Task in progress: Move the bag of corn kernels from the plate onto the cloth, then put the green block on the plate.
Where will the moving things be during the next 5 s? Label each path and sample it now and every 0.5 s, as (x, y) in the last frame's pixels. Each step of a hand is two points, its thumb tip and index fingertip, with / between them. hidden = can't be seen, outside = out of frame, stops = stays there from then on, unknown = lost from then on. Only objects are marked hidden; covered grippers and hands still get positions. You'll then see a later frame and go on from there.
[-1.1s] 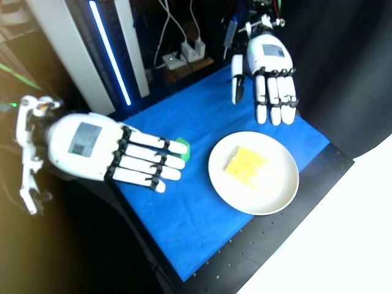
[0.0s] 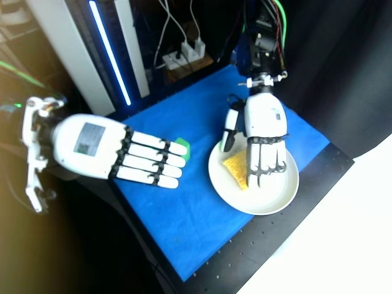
bag of yellow corn kernels: (244, 167) (245, 143) (245, 123) (236, 119) (227, 116) (222, 113) stops
left robot hand: (150, 144)/(185, 150) (150, 144)/(185, 150) (151, 144)/(186, 149) (154, 144)/(190, 149) (157, 144)/(193, 149) (165, 143)/(203, 148) (173, 144)/(209, 146) (185, 145)/(211, 142) (226, 146)/(251, 144) (246, 157)/(269, 159) (243, 156)/(275, 157)
right robot hand: (224, 150)/(253, 187) (232, 131)/(255, 161) (237, 114)/(257, 137) (228, 101)/(257, 124) (219, 89)/(257, 111) (222, 83)/(266, 101) (228, 81)/(272, 97) (231, 80)/(274, 96) (232, 82)/(274, 97) (235, 83)/(277, 96) (237, 85)/(278, 95)

